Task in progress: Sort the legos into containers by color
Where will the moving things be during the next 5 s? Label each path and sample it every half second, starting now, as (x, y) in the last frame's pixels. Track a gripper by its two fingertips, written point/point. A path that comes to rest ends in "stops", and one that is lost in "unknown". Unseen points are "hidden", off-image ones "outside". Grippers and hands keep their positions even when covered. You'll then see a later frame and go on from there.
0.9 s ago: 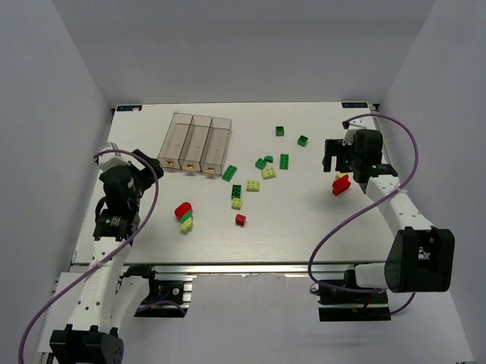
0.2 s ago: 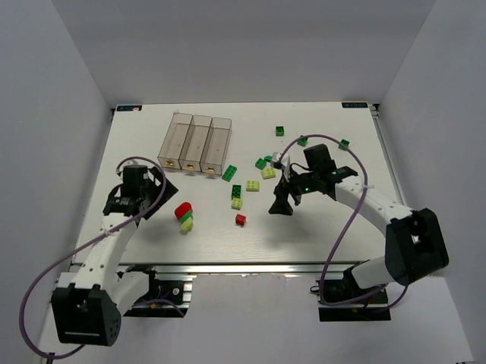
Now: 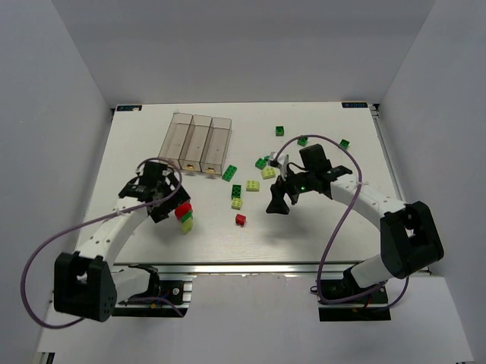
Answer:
red rounded lego brick: (183, 210) (183, 210) (183, 210) (184, 210) (185, 210) (185, 211) (190, 206) (201, 185) (208, 165) stops
green and lime lego stack: (187, 222) (187, 222) (187, 222) (186, 222) (186, 222) (186, 223) (191, 218) (205, 197) (215, 177) (218, 174) (218, 174)
robot's left gripper: (168, 214)/(187, 201) (172, 212)/(192, 200) (174, 214)/(193, 204) (176, 214)/(192, 205) (176, 214)/(193, 205) (177, 216)/(194, 207) (181, 215)/(196, 207) (200, 184)/(211, 171) (206, 166)/(215, 151) stops
robot's right gripper: (266, 210)/(272, 194) (265, 207)/(272, 191) (265, 206)/(273, 190) (265, 206)/(273, 191) (265, 207)/(273, 191) (265, 207)/(273, 191) (265, 207)/(273, 192) (244, 179)/(256, 170) (213, 176)/(227, 171) (212, 172)/(227, 168) (210, 173)/(222, 170)

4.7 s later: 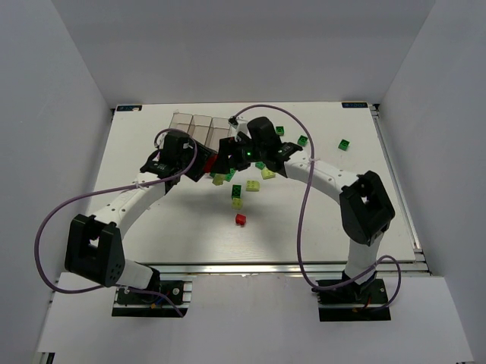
red rounded lego brick: (211, 162) (211, 162) (211, 162) (211, 162) (211, 163) (211, 164) (203, 160) (186, 148) (171, 139) stops
green and lime lego stack: (218, 174) (218, 174) (218, 174) (218, 174) (218, 175) (217, 176) (219, 179) (223, 180) (227, 177) stops
robot's left gripper: (207, 168)/(216, 153) (208, 168)/(216, 153) (208, 168)/(216, 152) (208, 168)/(216, 152) (206, 169)/(215, 154) (205, 168)/(214, 153) (200, 163)/(209, 149) (168, 146)/(178, 131) stops
robot's right gripper: (210, 170)/(224, 166) (210, 173)/(220, 169) (211, 172)/(218, 170) (212, 172)/(218, 170) (213, 174)/(218, 172) (212, 174)/(217, 172) (214, 179)/(219, 178) (219, 177)/(224, 175) (224, 174)/(228, 172) stops

